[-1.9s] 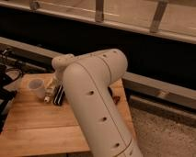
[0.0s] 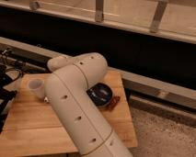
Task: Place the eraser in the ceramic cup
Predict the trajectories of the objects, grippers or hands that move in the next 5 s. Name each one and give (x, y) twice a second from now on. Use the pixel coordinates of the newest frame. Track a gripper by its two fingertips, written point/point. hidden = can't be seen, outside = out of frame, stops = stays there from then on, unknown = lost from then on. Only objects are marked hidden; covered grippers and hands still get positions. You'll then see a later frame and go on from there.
black eraser with white stripes: hidden hidden hidden hidden hidden (50, 76) (48, 76) (46, 75) (43, 75) (41, 74) (39, 74)
robot gripper: (53, 93)/(68, 94) (55, 93)/(64, 94) (53, 88)/(62, 89) (50, 82)/(60, 83) (48, 76)/(58, 76) (46, 73)/(56, 72) (43, 72)/(53, 72) (41, 72)/(50, 71) (38, 72)/(48, 70) (36, 71)/(45, 70) (34, 71)/(42, 69)

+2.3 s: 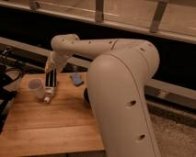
black eraser with white stripes: (51, 76) (49, 76) (47, 75) (44, 75) (42, 74) (40, 74) (37, 73) (35, 73) (33, 72) (30, 72) (28, 71)
robot gripper: (47, 73)/(57, 73) (44, 73)/(54, 72) (42, 72)/(52, 71) (39, 72)/(49, 71) (37, 72)/(46, 70) (35, 71)/(43, 69) (32, 71)/(41, 69) (30, 70)/(38, 68) (27, 70)/(35, 67) (25, 70)/(33, 67) (23, 69)/(30, 66)

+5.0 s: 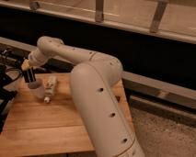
robot gripper: (23, 69)/(30, 66) (23, 70)/(30, 66) (23, 70)/(30, 66) (24, 70)/(31, 67) (24, 71)/(31, 67) (25, 71)/(31, 67) (25, 71)/(31, 67) stops

